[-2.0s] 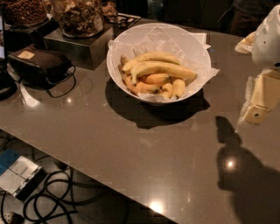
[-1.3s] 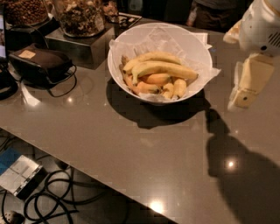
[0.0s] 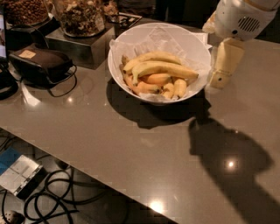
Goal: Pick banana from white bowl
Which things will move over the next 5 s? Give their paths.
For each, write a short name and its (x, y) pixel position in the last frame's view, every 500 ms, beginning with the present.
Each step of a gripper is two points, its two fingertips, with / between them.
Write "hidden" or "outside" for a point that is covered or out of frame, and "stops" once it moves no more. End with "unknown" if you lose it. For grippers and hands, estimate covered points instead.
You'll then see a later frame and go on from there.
robot gripper: (213, 91)/(205, 30) (197, 75)/(190, 28) (182, 63)/(178, 35) (174, 63)/(171, 42) (169, 67)/(166, 46) (166, 69)/(163, 50) (164, 72)/(162, 54) (164, 73)/(162, 57) (166, 72)/(164, 57) (167, 71)/(165, 56) (168, 68)/(165, 54)

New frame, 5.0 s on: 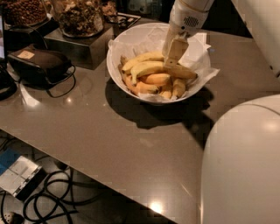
large yellow banana: (162, 70) (162, 70) (162, 70) (162, 70) (162, 70) (162, 70) (162, 70) (161, 70) (160, 66) (158, 60) (156, 56)
robot gripper: (168, 68)/(165, 54) (167, 73)/(164, 58) (167, 74)/(164, 60) (168, 75)/(165, 61) (168, 75)/(165, 61) (169, 76)/(166, 62) (168, 77)/(165, 64) (167, 78)/(165, 66) (166, 75)/(164, 62) (163, 70)/(162, 57) (162, 65)/(161, 52)

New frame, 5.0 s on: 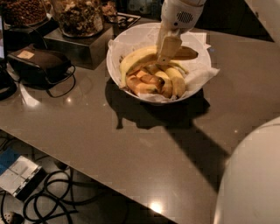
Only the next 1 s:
large yellow banana: (156, 56) (157, 59) (156, 67)
robot gripper: (162, 65)/(161, 52) (163, 70)/(162, 55) (162, 78)/(162, 62)

